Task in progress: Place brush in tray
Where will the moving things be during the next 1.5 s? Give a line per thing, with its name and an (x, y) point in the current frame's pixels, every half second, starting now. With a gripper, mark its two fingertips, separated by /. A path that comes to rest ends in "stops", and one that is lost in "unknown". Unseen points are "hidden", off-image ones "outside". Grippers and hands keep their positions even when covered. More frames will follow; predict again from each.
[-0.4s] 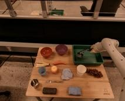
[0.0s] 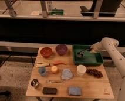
black dish brush: (85, 52) (84, 53) (85, 54) (87, 58)
robot's right gripper: (90, 51)/(91, 46) (90, 55)/(91, 44) stops

